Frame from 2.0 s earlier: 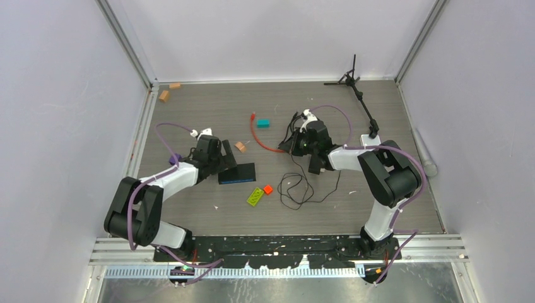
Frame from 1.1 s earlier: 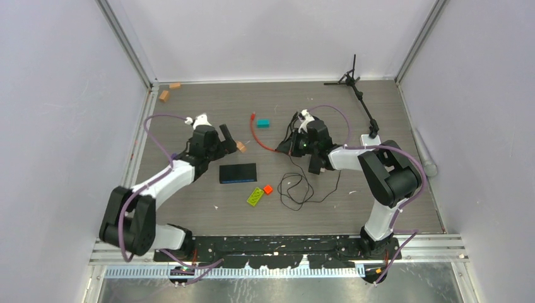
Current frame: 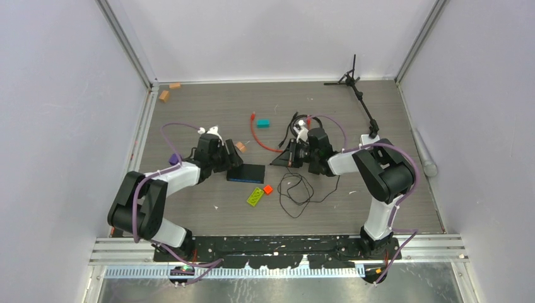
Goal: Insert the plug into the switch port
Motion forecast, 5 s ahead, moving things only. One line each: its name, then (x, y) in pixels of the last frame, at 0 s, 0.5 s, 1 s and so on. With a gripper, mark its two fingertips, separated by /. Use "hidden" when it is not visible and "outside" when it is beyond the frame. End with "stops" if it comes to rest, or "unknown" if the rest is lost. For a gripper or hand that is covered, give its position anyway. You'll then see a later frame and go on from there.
robot's left gripper: (229, 164)/(241, 160) (227, 159)/(240, 154) (227, 158)/(240, 154) (228, 160)/(241, 156) (229, 162)/(242, 159) (230, 163)/(242, 160) (231, 162)/(242, 160) (228, 167)/(239, 164) (226, 172)/(237, 169) (225, 175)/(237, 172) (225, 178)/(235, 174)
robot's right gripper: (274, 163)/(274, 163) (277, 170)/(277, 170) (274, 168)/(274, 168) (274, 171)/(274, 171) (273, 174)/(273, 174) (271, 175)/(271, 175) (270, 175)/(270, 175) (270, 173)/(270, 173) stops

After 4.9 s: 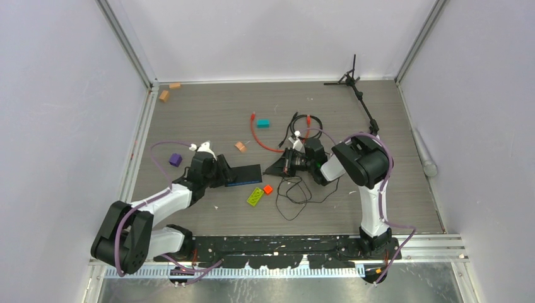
robot's left gripper: (225, 178)/(235, 174) (225, 175)/(235, 172) (223, 174)/(233, 171) (215, 175)/(227, 171) (217, 176)/(229, 172) (220, 177)/(232, 173) (221, 171)/(234, 168) (223, 171)/(235, 169) (225, 168)/(236, 166) stops
robot's right gripper: (266, 172)/(266, 172) (266, 171)/(266, 171) (264, 173)/(264, 173) (255, 184)/(256, 184) (257, 185)/(259, 184) (261, 185)/(262, 185) (263, 183)/(263, 183) (263, 179)/(263, 179) (264, 178)/(264, 178) (262, 175)/(262, 175) (261, 174)/(261, 174)

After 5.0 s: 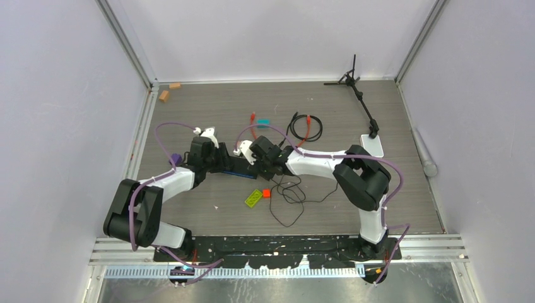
robot's left gripper: (224, 164)/(234, 163) (223, 164)/(233, 162) (222, 164)/(232, 163) (213, 167)/(232, 164) (211, 170)/(230, 166) (210, 170)/(229, 165) (210, 169)/(228, 165) (210, 169)/(227, 165) (212, 169)/(228, 165) stops
robot's right gripper: (261, 174)/(261, 174) (261, 172)/(261, 172) (260, 172)/(260, 172) (256, 180)/(256, 180) (257, 184)/(259, 178) (256, 181)/(261, 169) stops

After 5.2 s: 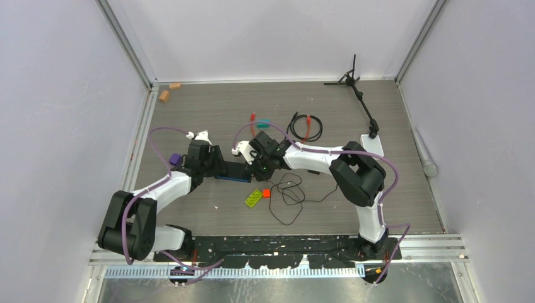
robot's left gripper: (216, 168)/(226, 166) (217, 167)/(227, 165) (216, 166)/(226, 164) (215, 165)/(225, 163) (213, 164)/(223, 162) (218, 163)/(227, 161) (221, 160)/(230, 159) (222, 157)/(231, 156) (217, 166)/(235, 164) (209, 164)/(229, 160) (208, 165)/(227, 161)
robot's right gripper: (258, 179)/(258, 179) (259, 176)/(259, 176) (258, 175)/(258, 175) (256, 173)/(256, 173) (255, 172)/(255, 172) (259, 176)/(259, 176) (259, 176)/(259, 176) (257, 173)/(257, 173) (256, 174)/(260, 166) (263, 166)/(275, 154) (250, 175)/(259, 172)

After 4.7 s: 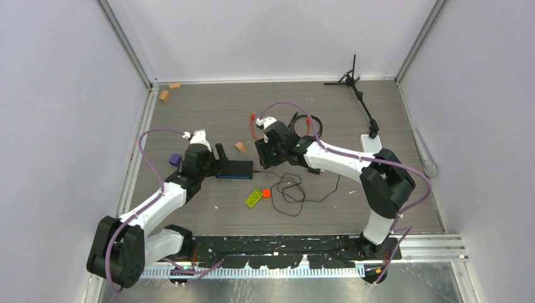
black network switch: (235, 170) (235, 170) (235, 170) (235, 170) (238, 171) (244, 171) (249, 171) stops
thin black power cord with plug: (294, 187) (294, 187) (294, 187) (294, 187) (294, 184) (295, 179) stops
robot's left gripper: (208, 164)/(228, 161) (207, 164)/(227, 160) (212, 160)/(228, 157) (221, 153)/(233, 151) (223, 162)/(234, 160) (225, 168)/(237, 165) (209, 160)/(225, 156) (203, 169)/(221, 164) (203, 172)/(221, 167) (204, 172)/(222, 168) (211, 154)/(229, 153)
robot's right gripper: (261, 164)/(272, 158) (254, 173)/(265, 170) (257, 171)/(264, 170) (258, 177)/(262, 176) (259, 156)/(262, 156) (254, 148)/(259, 147) (255, 125)/(265, 123) (253, 133)/(264, 132) (257, 125)/(260, 125) (257, 133)/(257, 133) (269, 112)/(269, 112)

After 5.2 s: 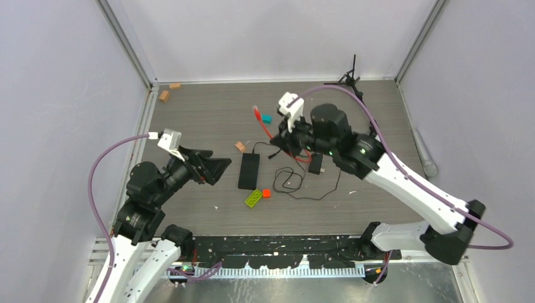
red network cable: (284, 142) (300, 171) (293, 182) (287, 184) (282, 184) (277, 184) (272, 183) (272, 183) (272, 184) (269, 184) (264, 183)
coiled black cable: (294, 141) (297, 167) (297, 174) (296, 174) (295, 173) (295, 171) (294, 166) (295, 165) (295, 164) (297, 153) (301, 137)
robot's left gripper: (214, 151)/(231, 157) (227, 156)/(237, 178) (238, 157)/(244, 176) (246, 155)/(251, 170) (256, 157)/(258, 168) (256, 165)/(256, 166) (252, 175)/(253, 177) stops
robot's right gripper: (273, 139)/(273, 138) (290, 173)/(290, 173) (281, 187)/(281, 187) (277, 186)/(277, 186) (272, 188)/(272, 188) (275, 180)/(282, 169) (312, 150)/(326, 151) (305, 152)/(320, 151) (304, 151)/(317, 145) (311, 150)/(312, 150) (317, 124)/(317, 124)

